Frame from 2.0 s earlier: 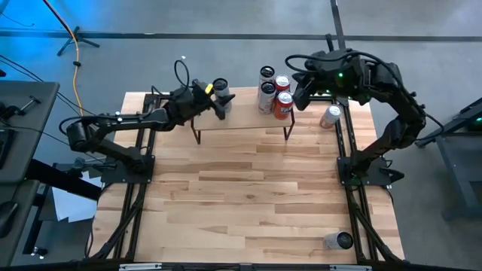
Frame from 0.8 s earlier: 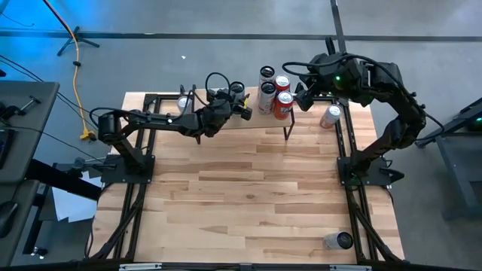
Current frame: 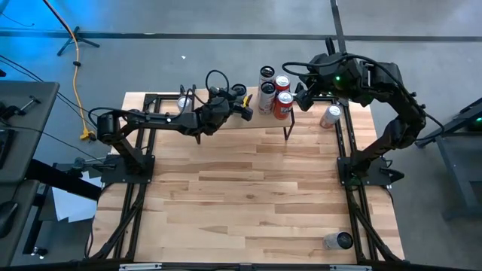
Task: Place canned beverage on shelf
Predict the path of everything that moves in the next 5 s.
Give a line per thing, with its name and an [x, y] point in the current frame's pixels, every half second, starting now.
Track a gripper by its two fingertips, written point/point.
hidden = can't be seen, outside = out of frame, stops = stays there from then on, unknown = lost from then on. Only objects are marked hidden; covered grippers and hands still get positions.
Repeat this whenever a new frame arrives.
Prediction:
slim silver can with black top: [240, 101] [240, 101] [240, 101] [241, 102] [240, 102] [240, 102] [240, 102] [240, 100] [240, 93] [240, 86] [245, 83]
robot's left gripper: [237, 87]/[250, 94] [236, 84]/[252, 96] [235, 81]/[250, 96] [234, 82]/[247, 98] [227, 87]/[234, 105] [227, 90]/[229, 107] [239, 92]/[235, 106] [244, 97]/[240, 112] [245, 100]/[244, 110] [240, 81]/[242, 88] [245, 77]/[248, 83]
robot's right gripper: [300, 77]/[300, 77] [300, 78]/[300, 78] [300, 78]/[300, 78] [300, 78]/[300, 78] [300, 78]/[300, 78] [299, 78]/[299, 78] [298, 81]/[298, 81] [299, 82]/[299, 82] [299, 82]/[299, 82] [296, 83]/[296, 83] [293, 85]/[293, 85]

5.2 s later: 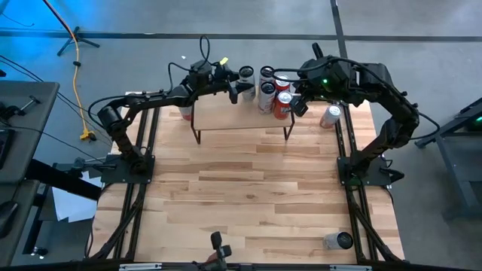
robot's left gripper: [247, 76]/[251, 82] [247, 79]/[251, 86] [248, 78]/[251, 86] [247, 77]/[251, 85] [249, 78]/[254, 88] [244, 76]/[252, 88] [229, 71]/[235, 84] [213, 90]/[216, 103] [201, 89]/[206, 101] [203, 90]/[202, 104] [197, 102]/[200, 116]
robot's right gripper: [294, 85]/[294, 85] [294, 85]/[294, 85] [294, 85]/[294, 85] [294, 85]/[294, 85] [293, 85]/[293, 85] [293, 86]/[293, 86] [292, 85]/[292, 85] [297, 91]/[297, 91] [308, 99]/[308, 99] [286, 122]/[286, 122] [276, 127]/[276, 127]

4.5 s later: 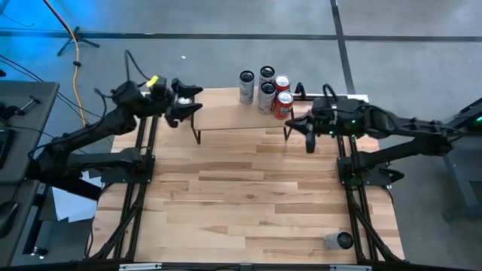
robot's left gripper: [203, 90]/[202, 104] [197, 102]/[200, 116] [199, 104]/[202, 119] [202, 117]/[201, 132] [199, 132]/[199, 132] stops
robot's right gripper: [286, 122]/[286, 122] [276, 127]/[276, 127] [276, 125]/[276, 122] [270, 131]/[274, 117] [271, 131]/[275, 116] [299, 162]/[308, 156] [329, 210]/[345, 205] [334, 241]/[353, 237] [337, 239]/[356, 234] [337, 242]/[355, 237] [333, 244]/[351, 240]

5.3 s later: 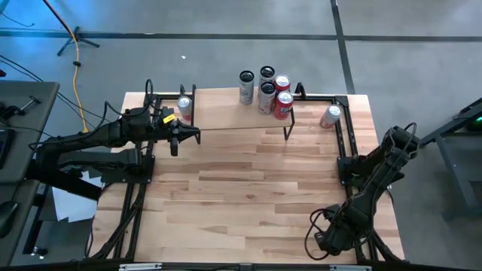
slim silver can with black top: hidden [297, 217] [273, 190] [252, 169] [243, 163] [242, 161] [242, 158] [240, 152] [229, 135] [218, 118] [213, 108]
robot's left gripper: [199, 130]/[199, 130] [199, 130]/[199, 130] [198, 121]/[199, 129] [220, 125]/[215, 143] [237, 137]/[235, 157] [244, 152]/[240, 170] [241, 155]/[237, 169] [239, 153]/[237, 162] [223, 132]/[223, 140] [209, 106]/[214, 113] [215, 108]/[221, 114]
robot's right gripper: [336, 246]/[351, 242] [329, 244]/[342, 238] [276, 190]/[287, 184] [262, 170]/[267, 160] [257, 166]/[258, 154] [251, 163]/[252, 149] [251, 163]/[252, 149] [249, 162]/[250, 145] [263, 134]/[271, 116] [257, 138]/[267, 124] [236, 126]/[247, 115]

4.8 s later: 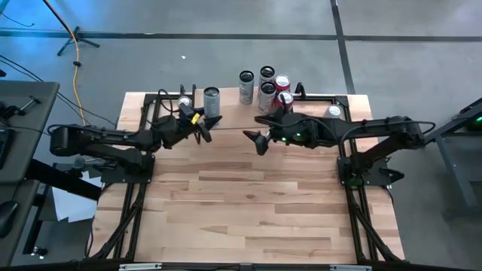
robot's left gripper: [212, 108]/[218, 114] [217, 110]/[224, 116] [218, 110]/[224, 116] [216, 108]/[223, 115] [218, 108]/[225, 115] [217, 106]/[224, 114] [214, 103]/[225, 114] [211, 99]/[223, 112] [203, 93]/[217, 106] [202, 98]/[213, 111] [196, 102]/[204, 115]
robot's right gripper: [245, 130]/[255, 118] [223, 105]/[236, 97] [221, 90]/[222, 89] [222, 92]/[222, 92] [220, 95]/[220, 95] [219, 96]/[219, 96] [216, 97]/[216, 97] [214, 96]/[214, 96] [216, 83]/[216, 83] [227, 81]/[227, 81] [253, 84]/[253, 84]

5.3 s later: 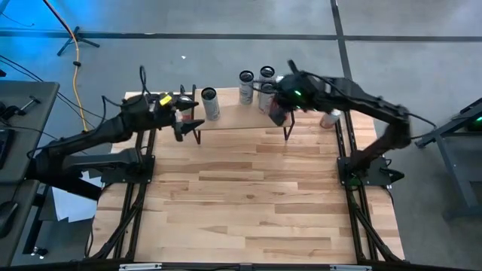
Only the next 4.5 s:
robot's left gripper: [199, 104]/[204, 119] [198, 94]/[196, 108] [192, 74]/[194, 82] [194, 77]/[195, 87] [204, 81]/[201, 93] [207, 88]/[202, 100] [213, 92]/[209, 106] [216, 93]/[213, 106] [212, 85]/[214, 92] [211, 82]/[218, 86]
robot's right gripper: [272, 97]/[272, 97] [282, 122]/[282, 122] [279, 132]/[279, 132] [279, 132]/[279, 132] [279, 132]/[279, 132] [276, 133]/[276, 133] [271, 139]/[271, 139] [271, 139]/[271, 139] stops

